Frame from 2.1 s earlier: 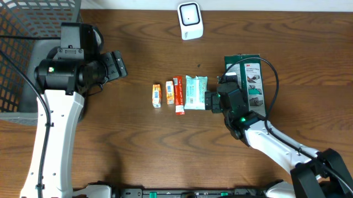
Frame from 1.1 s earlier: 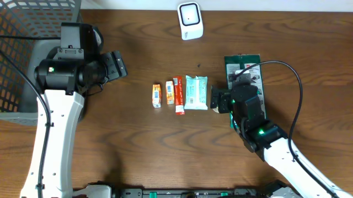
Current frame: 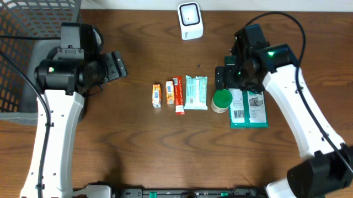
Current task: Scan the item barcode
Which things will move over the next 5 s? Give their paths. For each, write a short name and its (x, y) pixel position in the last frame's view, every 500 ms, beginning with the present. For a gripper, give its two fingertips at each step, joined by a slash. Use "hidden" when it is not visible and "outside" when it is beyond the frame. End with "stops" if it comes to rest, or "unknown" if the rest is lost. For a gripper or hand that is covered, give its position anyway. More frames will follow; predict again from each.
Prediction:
white jar with green lid: (221, 101) (221, 101) (221, 101) (221, 101) (221, 101) (221, 100) (221, 99) (221, 98) (223, 91) (232, 61) (227, 40)
robot's right gripper: (216, 84)/(244, 86) (208, 96)/(234, 98) (211, 101)/(233, 102) (212, 102)/(233, 104) (214, 102)/(231, 104) (211, 100)/(230, 98) (211, 102)/(231, 100) (214, 102)/(228, 101) (214, 95)/(229, 94) (224, 67)/(242, 66) (221, 46)/(240, 46)

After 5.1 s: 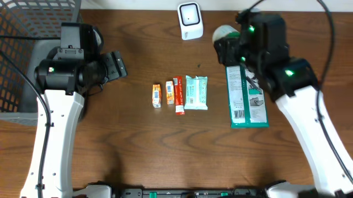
white jar with green lid: (226, 36) (202, 9) (191, 8) (197, 8) (196, 7) (195, 7) hidden hidden (304, 96) (308, 99) (312, 102)
robot's right gripper: (217, 42)/(235, 41) (190, 14)/(206, 12) (185, 9)/(200, 6) (192, 13)/(206, 11) (191, 8)/(205, 6) (187, 11)/(200, 7) (222, 22)/(238, 21) (282, 68)/(299, 72) (297, 95)/(311, 103) (295, 97)/(316, 114) (301, 94)/(322, 111)

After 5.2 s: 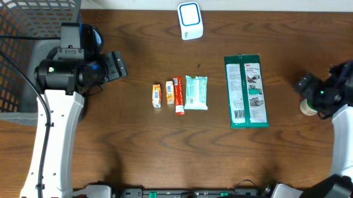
mint wipes packet: (196, 92) (196, 92) (196, 92) (196, 92) (196, 92) (205, 92) stops
robot's left gripper: (98, 74)/(123, 65) (98, 74)/(123, 65) (98, 74)/(123, 65) (98, 74)/(123, 65) (98, 74)/(123, 65) (98, 74)/(123, 65) (98, 72)/(122, 62) (99, 71)/(121, 62) (152, 72)/(153, 71) (186, 82)/(187, 82) (193, 80)/(195, 80)
robot's right gripper: (296, 83)/(318, 100) (241, 86)/(265, 92) (192, 94)/(214, 89) (185, 94)/(208, 85) (186, 92)/(209, 84) (195, 91)/(218, 86) (195, 96)/(217, 91) (196, 99)/(218, 95) (210, 89)/(231, 88) (211, 88)/(231, 87) (210, 89)/(228, 87)

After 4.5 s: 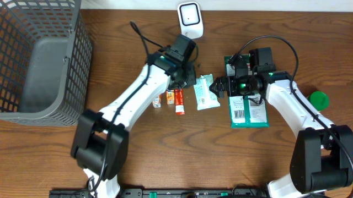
mint wipes packet: (206, 92) (206, 92) (208, 95) (213, 98) stops
flat green 3M package: (246, 91) (246, 91) (246, 91) (246, 91) (246, 91) (246, 91) (246, 91) (245, 91) (241, 92) (239, 92) (238, 92)
robot's left gripper: (186, 82)/(187, 82) (193, 80)/(195, 80) (201, 88)/(202, 88) (201, 92)/(203, 92) (194, 90)/(196, 90) (203, 97)/(205, 97) (203, 104)/(205, 104) (207, 107)/(209, 107) stops
robot's right gripper: (211, 88)/(231, 87) (210, 89)/(228, 87) (211, 90)/(228, 88) (212, 89)/(229, 87) (211, 88)/(226, 86) (213, 88)/(227, 86) (214, 87)/(229, 86) (213, 86)/(226, 87) (211, 88)/(223, 89) (209, 89)/(219, 91) (212, 91)/(218, 92)

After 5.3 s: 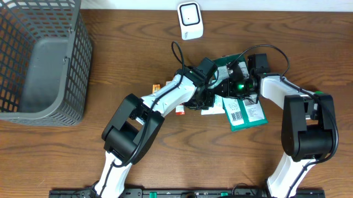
mint wipes packet: (212, 98) (212, 98) (211, 98) (208, 98) (210, 98) (213, 83) (216, 58) (203, 21) hidden hidden (184, 6)
robot's left gripper: (206, 108)/(207, 108) (206, 108)/(208, 108) (204, 108)/(205, 108) (182, 77)/(183, 77) (120, 69)/(134, 63) (102, 71)/(124, 60) stops
robot's right gripper: (214, 91)/(216, 92) (214, 93)/(216, 93) (213, 93)/(213, 93) (211, 94)/(211, 94) (210, 94)/(210, 94) (224, 82)/(224, 82) (228, 64)/(228, 64) (213, 16)/(213, 16) (185, 2)/(185, 2) (177, 3)/(177, 3) outside

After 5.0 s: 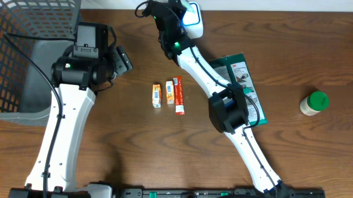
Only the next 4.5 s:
mint wipes packet: (184, 6) (180, 6) (186, 6) (215, 23) (243, 40) (262, 58) (282, 76) (291, 84) stops
robot's right gripper: outside (179, 4)/(179, 4) outside (187, 7)/(187, 7) (241, 27)/(241, 27) (282, 62)/(282, 62) (277, 78)/(294, 78) (278, 78)/(304, 78) (263, 66)/(287, 68) (246, 75)/(266, 80)

